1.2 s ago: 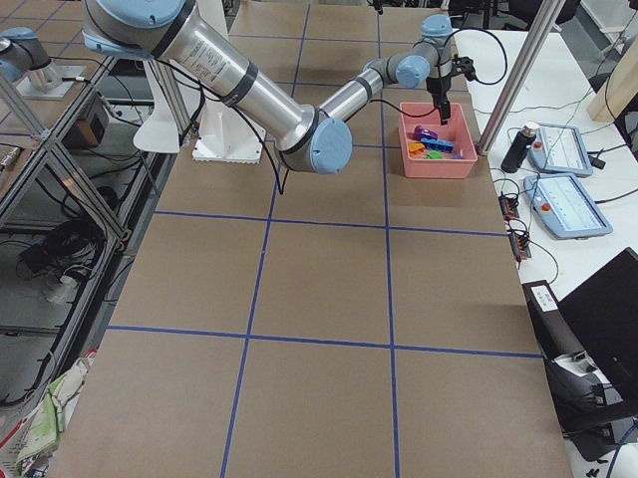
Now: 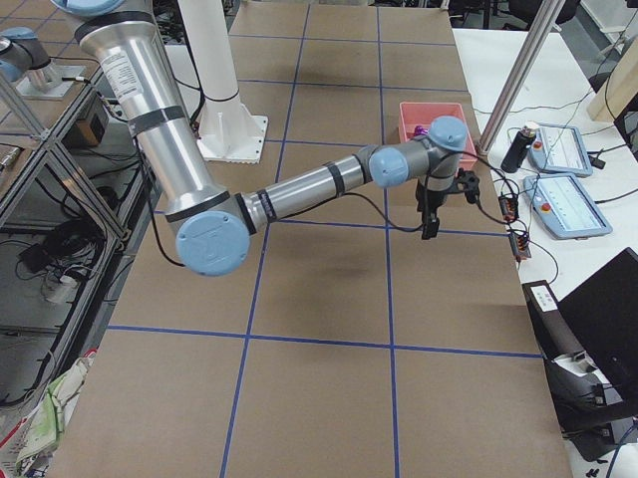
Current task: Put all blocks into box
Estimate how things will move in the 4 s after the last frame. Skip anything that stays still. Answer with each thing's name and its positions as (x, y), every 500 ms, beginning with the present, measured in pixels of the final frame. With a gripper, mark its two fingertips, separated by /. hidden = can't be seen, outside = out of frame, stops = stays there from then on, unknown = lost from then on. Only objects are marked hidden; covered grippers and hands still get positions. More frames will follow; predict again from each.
robot's left gripper: outside/(364, 2) outside/(352, 0) stops
robot's right gripper: (420, 215)/(424, 241) (391, 272)/(389, 302) (370, 285)/(364, 319) (348, 301)/(347, 337) (324, 304)/(322, 343) (327, 320)/(327, 358) (331, 316)/(330, 355) stops

